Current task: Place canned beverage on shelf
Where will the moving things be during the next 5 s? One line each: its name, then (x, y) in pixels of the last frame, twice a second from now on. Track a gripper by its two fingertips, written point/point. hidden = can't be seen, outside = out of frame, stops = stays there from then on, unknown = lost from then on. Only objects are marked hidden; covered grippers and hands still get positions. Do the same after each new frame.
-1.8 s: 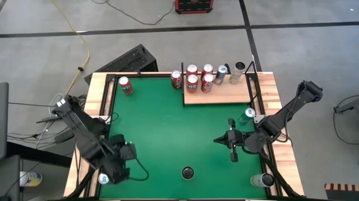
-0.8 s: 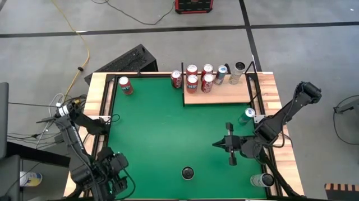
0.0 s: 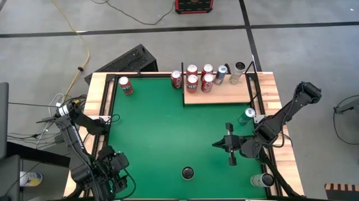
robot's left gripper: (122, 159)/(128, 175) (123, 158)/(129, 174) (113, 162)/(120, 178) (124, 150)/(129, 168) (123, 151)/(129, 168) (119, 153)/(125, 170) (110, 158)/(116, 175) (107, 163)/(113, 178) (105, 165)/(112, 180) stops

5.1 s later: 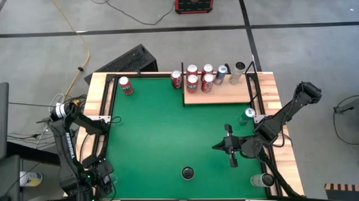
slim teal beverage can: (108, 179) (108, 179) (108, 179) (109, 178) (111, 171) (138, 147) (165, 123) (163, 115) (160, 119) (161, 120) (163, 119)
robot's left gripper: (104, 168)/(111, 182) (104, 168)/(112, 182) (104, 170)/(110, 182) (107, 170)/(111, 179) (109, 163)/(113, 171) (141, 135)/(145, 143) (160, 113)/(164, 120) (158, 106)/(162, 112) (156, 109)/(161, 116) (157, 111)/(162, 119) (159, 111)/(163, 119)
robot's right gripper: (213, 148)/(213, 148) (213, 148)/(213, 148) (213, 148)/(213, 148) (213, 148)/(213, 148) (213, 148)/(213, 148) (213, 148)/(213, 148) (210, 143)/(210, 143) (198, 109)/(198, 108) (197, 108)/(197, 107) (197, 112)/(197, 112) (197, 112)/(197, 112)

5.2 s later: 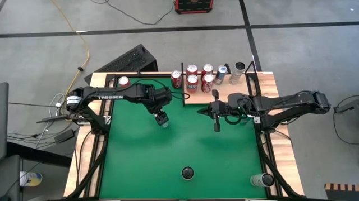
robot's left gripper: (160, 110)/(164, 117) (160, 111)/(164, 118) (160, 110)/(166, 119) (157, 102)/(161, 113) (149, 103)/(152, 116) (144, 113)/(143, 126) (144, 118)/(143, 130) stops
robot's right gripper: (197, 112)/(197, 112) (197, 112)/(197, 112) (198, 112)/(198, 112) (197, 112)/(197, 111) (184, 114)/(184, 113) (169, 118)/(169, 116) (161, 127)/(162, 117) (161, 118)/(167, 109) (158, 121)/(165, 113) stops

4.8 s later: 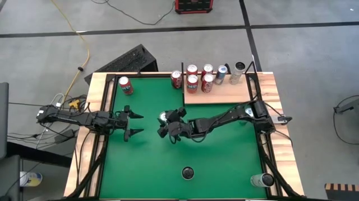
slim teal beverage can: (165, 120) (163, 123) (163, 123) (163, 123) (163, 123) (163, 123) (168, 121) (190, 110) (211, 98) (218, 89) (222, 88)
robot's right gripper: (158, 120)/(166, 113) (163, 116)/(163, 116) (172, 113)/(172, 112) (162, 124)/(168, 113) (157, 123)/(164, 112) (157, 123)/(165, 113) (159, 122)/(164, 114) (188, 114)/(191, 105) (207, 95)/(211, 87) (213, 86)/(218, 80) (216, 85)/(222, 79)

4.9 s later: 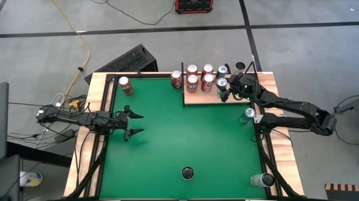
robot's right gripper: (216, 85)/(222, 79) (216, 85)/(223, 78) (220, 75)/(229, 71) (217, 81)/(227, 78) (217, 81)/(227, 78) (217, 84)/(228, 82) (217, 85)/(225, 83) (216, 86)/(223, 82) (217, 89)/(222, 83) (217, 90)/(224, 82) (218, 84)/(226, 79)

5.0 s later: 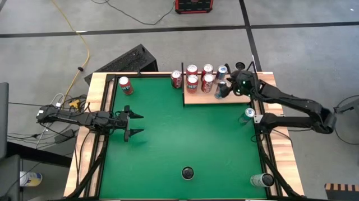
robot's right gripper: (218, 84)/(226, 79) (218, 83)/(229, 80) (216, 84)/(227, 82) (214, 85)/(225, 83) (216, 87)/(224, 84) (218, 84)/(225, 80) (216, 86)/(222, 81) (216, 86)/(222, 80) (216, 87)/(223, 80) (218, 86)/(225, 78) (214, 102)/(218, 95)

